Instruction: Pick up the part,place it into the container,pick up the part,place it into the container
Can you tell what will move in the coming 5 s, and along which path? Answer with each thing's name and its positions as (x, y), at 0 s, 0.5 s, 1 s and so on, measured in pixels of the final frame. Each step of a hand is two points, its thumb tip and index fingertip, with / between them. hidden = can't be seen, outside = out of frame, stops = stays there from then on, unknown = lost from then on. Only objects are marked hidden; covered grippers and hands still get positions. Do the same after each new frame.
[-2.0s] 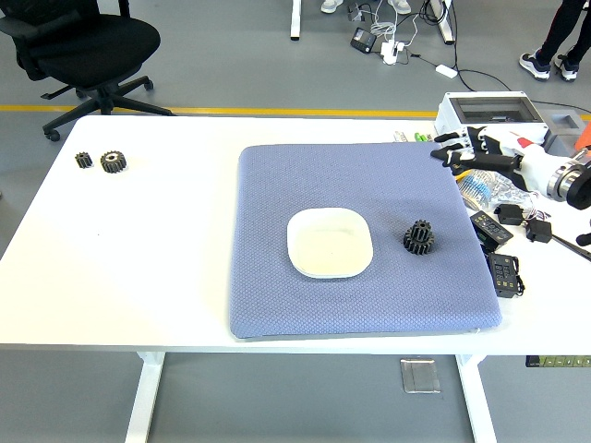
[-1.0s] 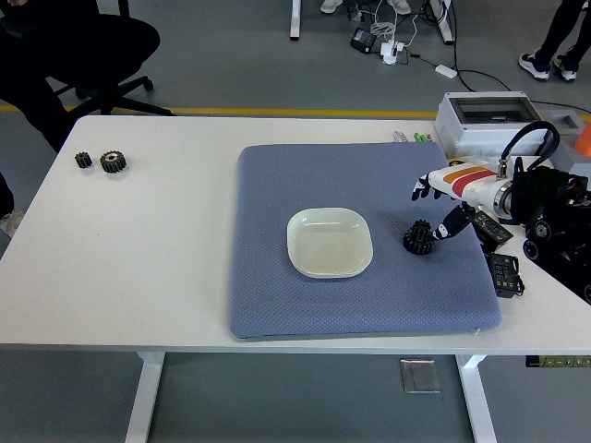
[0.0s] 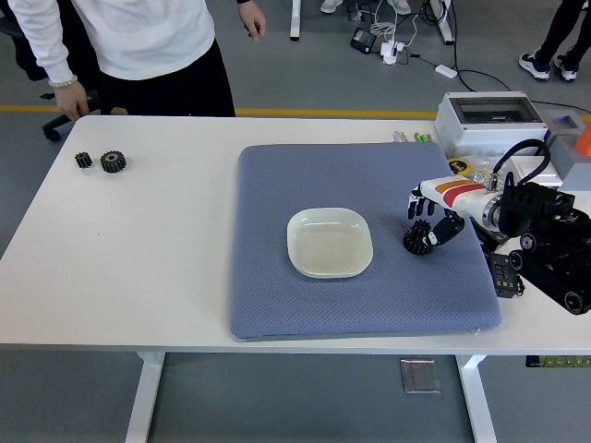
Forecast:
small black gear: (421, 230) (421, 230) (421, 229) (420, 222) (385, 203) (337, 218) (332, 234) (324, 245) stops
white and black robot hand: (424, 241)/(411, 218) (422, 239)/(412, 221) (421, 237)/(413, 221) (420, 232)/(412, 216) (385, 215)/(376, 198) (337, 231)/(328, 214) (334, 242)/(322, 215) (352, 239)/(335, 177) (411, 235)/(400, 183) (414, 250)/(405, 203) (414, 258)/(410, 222)
human hand on the left: (86, 113)/(78, 121) (135, 98)/(129, 107) (158, 86)/(151, 94) (158, 90)/(150, 96) (151, 94)/(143, 102) stops
human hand on the right: (255, 40)/(262, 35) (330, 78)/(338, 78) (339, 90)/(344, 97) (328, 94)/(333, 101) (315, 92)/(320, 96) (313, 91)/(318, 96) stops

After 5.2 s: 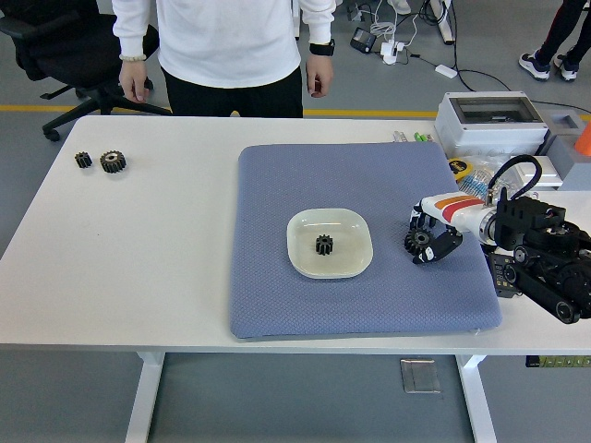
small black gear: (324, 245) (324, 245) (324, 245) (324, 245) (324, 245) (313, 256) (320, 255) stops
large black gear: (419, 242) (420, 238) (405, 211) (381, 218) (356, 234) (340, 245) stops
white and black robot hand: (414, 260)/(412, 229) (414, 253)/(413, 225) (399, 226)/(398, 198) (379, 227)/(374, 199) (359, 236)/(349, 208) (351, 226)/(346, 166) (407, 181)/(416, 126) (471, 181)/(490, 138) (501, 168)/(510, 151) (588, 91)/(537, 106) (589, 125)/(549, 130)
human hand on the left: (148, 94)/(140, 102) (149, 95)/(141, 103) (149, 95)/(141, 103) (148, 94)/(140, 103) (147, 93)/(139, 102) (148, 89)/(141, 96) (147, 65)/(139, 71) (103, 57)/(98, 58) outside outside outside
human hand on the right: (309, 92)/(315, 96) (309, 92)/(315, 97) (309, 93)/(314, 97) (309, 93)/(314, 97) (309, 93)/(314, 98) (308, 95)/(313, 99) (287, 95)/(294, 101) (202, 86)/(210, 90) outside outside outside

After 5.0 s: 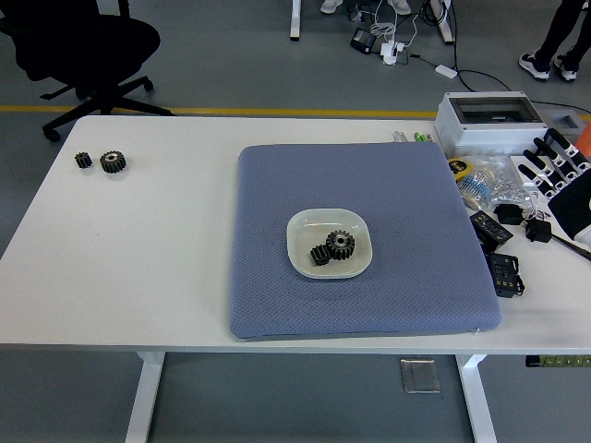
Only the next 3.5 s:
white and black robot hand: (589, 125)/(549, 130) (589, 145)/(540, 148) (589, 163)/(546, 160) (589, 159)/(551, 156) (589, 152)/(553, 149) stops

